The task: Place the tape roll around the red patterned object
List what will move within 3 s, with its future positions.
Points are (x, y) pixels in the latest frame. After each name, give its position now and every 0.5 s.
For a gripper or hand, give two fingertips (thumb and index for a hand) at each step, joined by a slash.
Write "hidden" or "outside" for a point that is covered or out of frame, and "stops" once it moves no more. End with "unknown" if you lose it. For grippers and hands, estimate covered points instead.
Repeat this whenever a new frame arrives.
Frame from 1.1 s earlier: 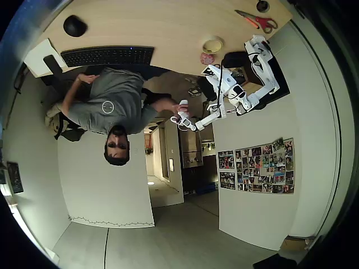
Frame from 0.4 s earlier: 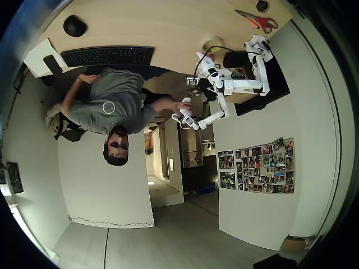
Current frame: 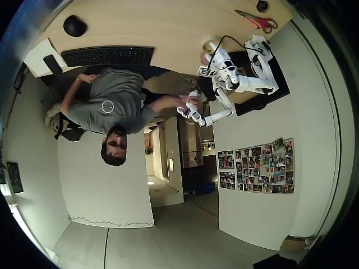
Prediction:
masking tape roll: (213, 45) (213, 46) (210, 54) (207, 64) (206, 69) (209, 60) (209, 59)
white robot gripper: (210, 43)/(206, 55) (214, 38)/(211, 49) (213, 45)/(210, 54) (211, 55)/(208, 61) (210, 61)/(208, 66) (212, 56)/(209, 61) (211, 63)/(205, 72)
hand on the left: (95, 75)/(99, 76) (95, 75)/(99, 75) (95, 75)/(100, 75) (95, 75)/(100, 75) (95, 75)/(101, 75) (98, 74)/(103, 74) (107, 72)/(112, 73)
hand on the right: (185, 109)/(196, 103) (183, 103)/(194, 96) (185, 107)/(196, 101) (189, 114)/(199, 110) (189, 114)/(198, 109) (188, 113)/(199, 107) (192, 122)/(203, 118)

